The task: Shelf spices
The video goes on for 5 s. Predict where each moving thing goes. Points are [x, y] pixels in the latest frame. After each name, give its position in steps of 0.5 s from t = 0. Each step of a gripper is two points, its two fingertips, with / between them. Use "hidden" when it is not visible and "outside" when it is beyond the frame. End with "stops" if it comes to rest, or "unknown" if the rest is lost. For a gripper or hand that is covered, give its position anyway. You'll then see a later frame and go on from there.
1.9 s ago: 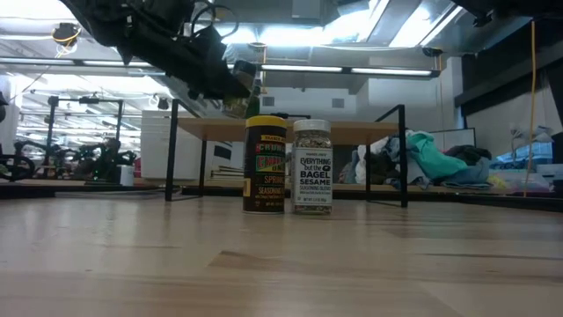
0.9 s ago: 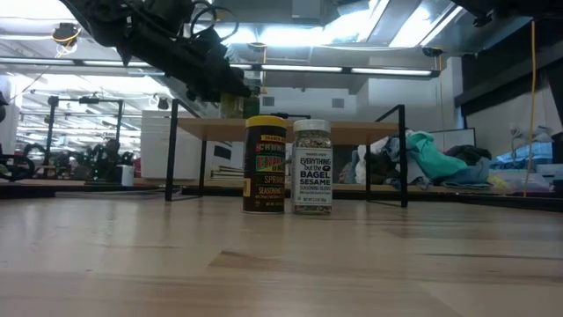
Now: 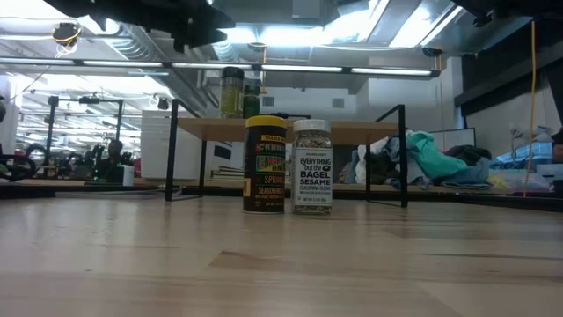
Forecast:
spice jar with black cap: [231, 93] [231, 93] [230, 95] [225, 100] stops
robot's left gripper: [229, 36]/[235, 25] [242, 62]/[242, 62] [239, 84]/[239, 84] [227, 97]/[227, 97] [222, 99]/[222, 99] [220, 99]/[220, 99] [224, 108]/[224, 108] [240, 69]/[240, 69] [262, 72]/[260, 67] [262, 111]/[253, 96] [267, 135]/[258, 122]
robot's right gripper: outside outside stops

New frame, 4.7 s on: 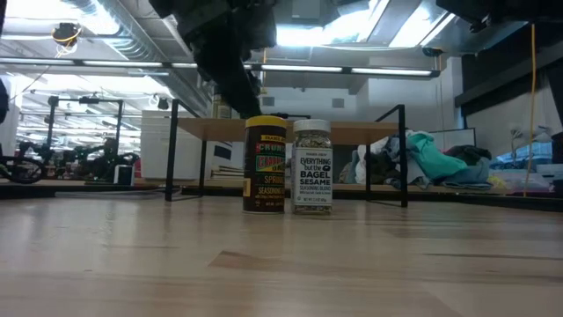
dark seasoning canister with yellow lid: [265, 164] [265, 164] [267, 163] [261, 117] [275, 65] [275, 81] [290, 85] [288, 95] stops
robot's left gripper: [261, 125]/[252, 110] [270, 143]/[262, 131] [274, 143]/[266, 134] [269, 102]/[260, 91] [279, 52]/[273, 46] [276, 67]/[276, 64] [289, 72]/[290, 69] [286, 83]/[288, 79] stops

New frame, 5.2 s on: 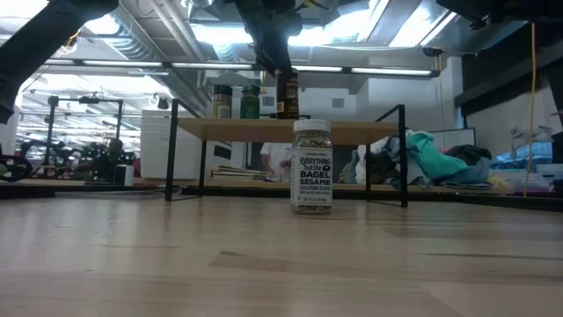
robot's left gripper: [286, 84]/[289, 78] [284, 84]/[288, 77] [294, 65]/[299, 60] [307, 50]/[306, 44] [292, 51]/[292, 51] [293, 61]/[293, 61] [286, 105]/[286, 105] [285, 109]/[285, 109] [294, 106]/[294, 106] [294, 106]/[294, 106] [308, 82]/[308, 82]

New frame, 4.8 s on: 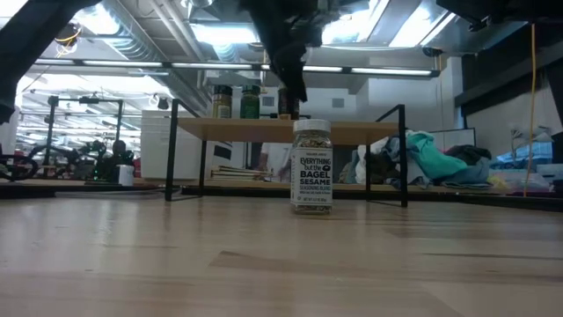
robot's left gripper: [304, 100]/[304, 100] outside outside [223, 59]/[223, 59] [210, 81]/[210, 81] [207, 70]/[207, 70] stops
robot's right gripper: [436, 1]/[436, 1] [436, 2]/[436, 3] [419, 3]/[419, 3] [370, 10]/[369, 10] [293, 7]/[291, 19] [297, 3]/[306, 31] [294, 85]/[308, 103] [305, 117]/[319, 128] [302, 140]/[318, 149] [294, 147]/[308, 153] [294, 146]/[304, 152]

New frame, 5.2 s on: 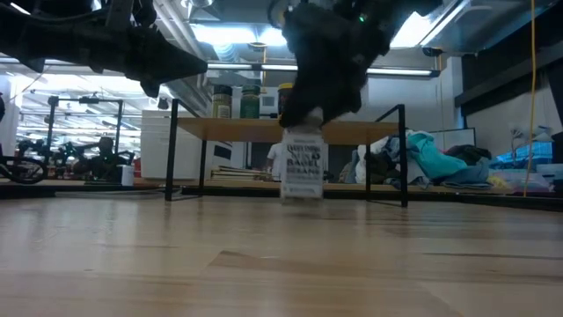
bagel seasoning jar with white lid: [303, 156] [278, 82] [285, 0] hidden hidden hidden hidden hidden [344, 44] [340, 58] [338, 75]
robot's right gripper: [287, 137]/[298, 145] [265, 65]/[274, 77] outside outside outside outside outside outside [347, 18]/[350, 25] [335, 33]/[339, 41] [331, 54]/[336, 61]

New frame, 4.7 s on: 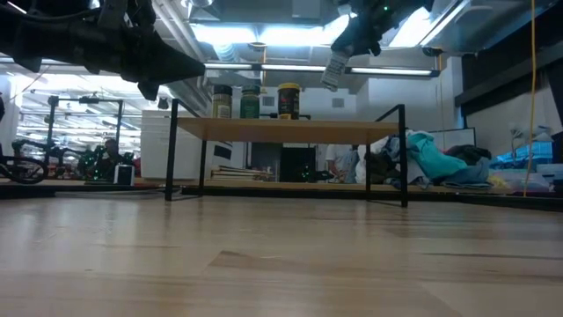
bagel seasoning jar with white lid: [337, 68] [338, 79] [337, 91] [335, 101] [338, 101] stops
robot's right gripper: [331, 45]/[336, 52] [334, 58]/[339, 65] [323, 74]/[328, 81] [325, 86]/[331, 92] [327, 87]/[333, 94] [323, 84]/[329, 91] [315, 76]/[322, 82] [306, 54]/[309, 57] [325, 75]/[325, 75] [338, 99]/[338, 99] [338, 103]/[338, 103]

